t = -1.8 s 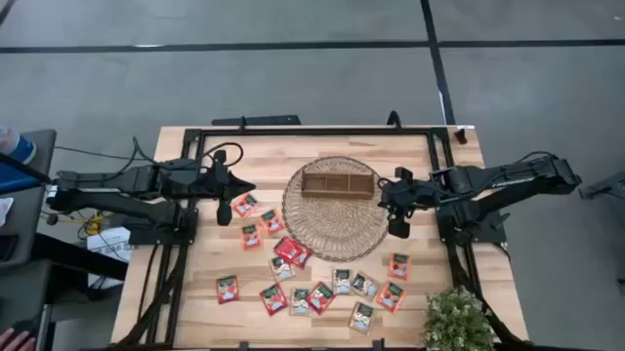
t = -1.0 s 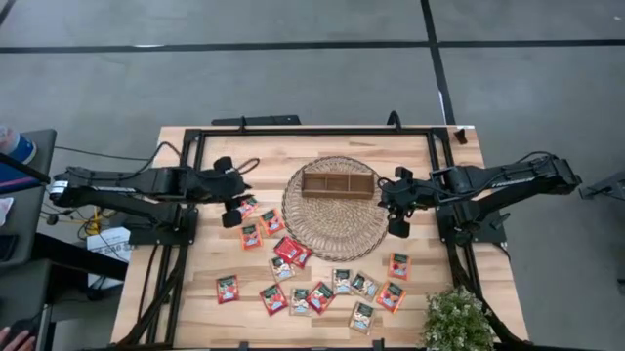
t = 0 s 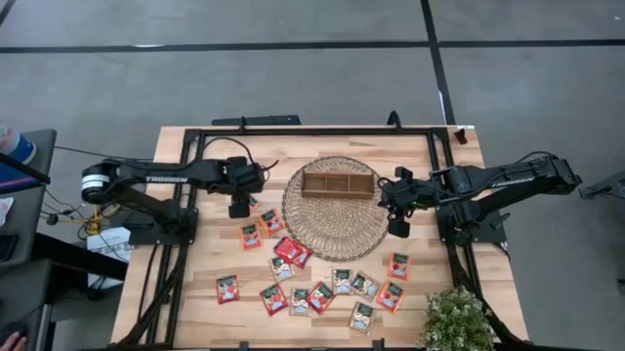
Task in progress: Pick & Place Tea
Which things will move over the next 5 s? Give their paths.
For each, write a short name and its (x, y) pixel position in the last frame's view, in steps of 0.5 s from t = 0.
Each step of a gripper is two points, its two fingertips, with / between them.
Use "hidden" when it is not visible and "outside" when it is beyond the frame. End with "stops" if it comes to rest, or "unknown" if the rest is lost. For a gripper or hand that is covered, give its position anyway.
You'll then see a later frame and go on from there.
orange tea packet: (245, 205) (245, 205) (245, 205) (245, 205) (245, 205) (245, 204) (246, 204) (246, 204) (248, 201) (261, 187) (284, 169)
robot's left gripper: (247, 185)/(248, 195) (250, 192)/(251, 202) (250, 184)/(250, 194) (252, 185)/(252, 195) (249, 192)/(248, 201) (249, 191)/(248, 201) (248, 194)/(247, 203) (248, 197)/(248, 200) (247, 198)/(247, 199) (262, 179)/(262, 179) (284, 154)/(284, 154)
robot's right gripper: (378, 206)/(378, 206) (378, 206)/(378, 206) (377, 211)/(377, 211) (370, 216)/(370, 216) stops

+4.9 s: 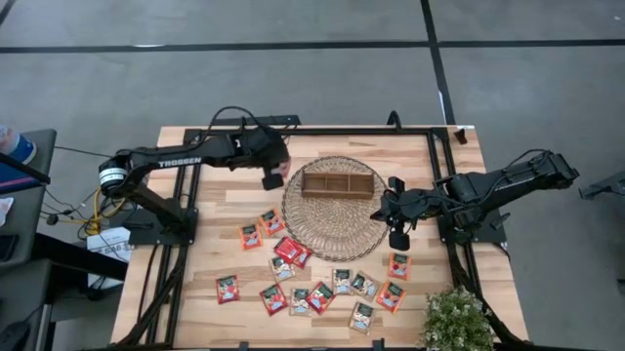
orange tea packet: (280, 169) (300, 169) (314, 171) (319, 175) stops
robot's left gripper: (281, 157)/(281, 157) (302, 151)/(302, 151) (311, 165)/(311, 165) (319, 161)/(319, 161) (316, 160)/(316, 160) (318, 165)/(318, 165) (315, 164)/(315, 164) (316, 166)/(316, 166) (316, 164)/(316, 164) stops

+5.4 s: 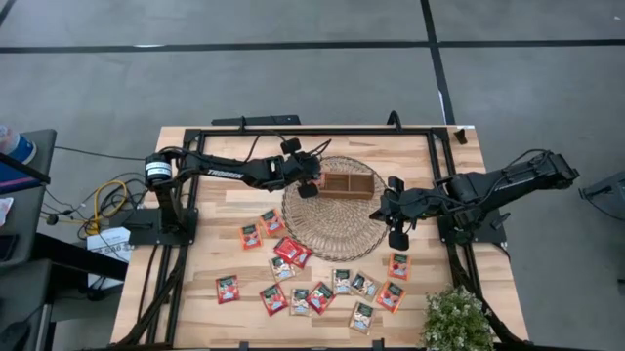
robot's left gripper: (311, 158)/(314, 164) (318, 170)/(319, 177) (314, 168)/(314, 175) (298, 184)/(299, 191) (297, 181)/(299, 187) (265, 189)/(267, 195) (241, 203)/(243, 209) (246, 223)/(247, 229) stops

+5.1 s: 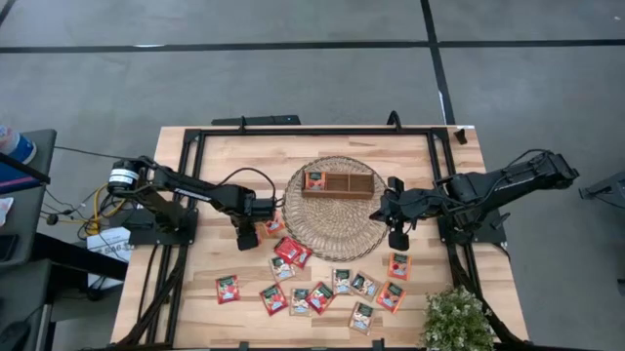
orange tea packet: (251, 235) (258, 228) (266, 220) (277, 207) (300, 179) (321, 178) (320, 178) (319, 178) stops
robot's left gripper: (247, 226)/(248, 232) (247, 226)/(247, 226) (253, 220)/(253, 220) (273, 181)/(273, 181) (299, 160)/(299, 160) (315, 168)/(315, 168) (310, 170)/(310, 170) (311, 173)/(311, 173) (309, 173)/(309, 173) (309, 171)/(309, 173) (306, 165)/(305, 169)

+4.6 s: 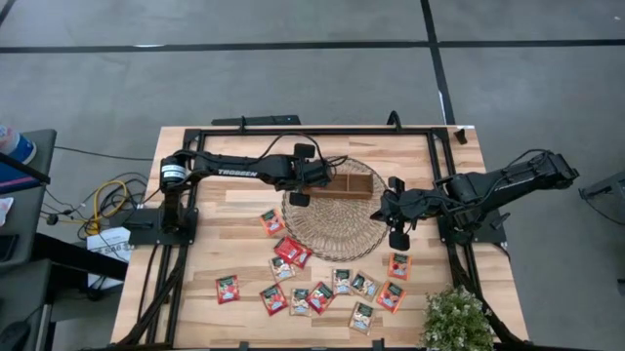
orange tea packet: (271, 221) (271, 221) (271, 221) (271, 221) (271, 221) (271, 221) (272, 221) (274, 218) (277, 212) (294, 198) (315, 182)
robot's left gripper: (309, 171)/(309, 174) (304, 168)/(303, 172) (288, 190)/(289, 195) (276, 196)/(278, 200) (269, 212)/(270, 215) (266, 217)/(268, 220) (264, 215)/(266, 219) (263, 217)/(263, 217) (265, 209)/(265, 209) (280, 193)/(280, 193) (310, 173)/(310, 173)

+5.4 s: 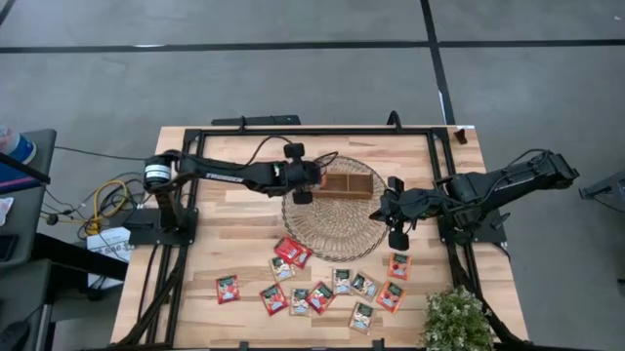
robot's left gripper: (310, 167)/(310, 167) (306, 169)/(306, 169) (306, 168)/(306, 171) (302, 164)/(301, 169) (268, 199)/(269, 205) (259, 211)/(261, 217) (264, 217)/(266, 223) (262, 213)/(264, 219) (272, 203)/(274, 209) (262, 194)/(265, 200) (262, 194)/(265, 200)
robot's right gripper: (370, 219)/(370, 219) (370, 219)/(370, 219) (370, 219)/(370, 219) (370, 219)/(370, 219) (371, 219)/(371, 219) (370, 219)/(370, 219) (371, 219)/(371, 219) (377, 240)/(377, 240) (385, 227)/(385, 227) (394, 250)/(394, 250) (396, 262)/(399, 256)

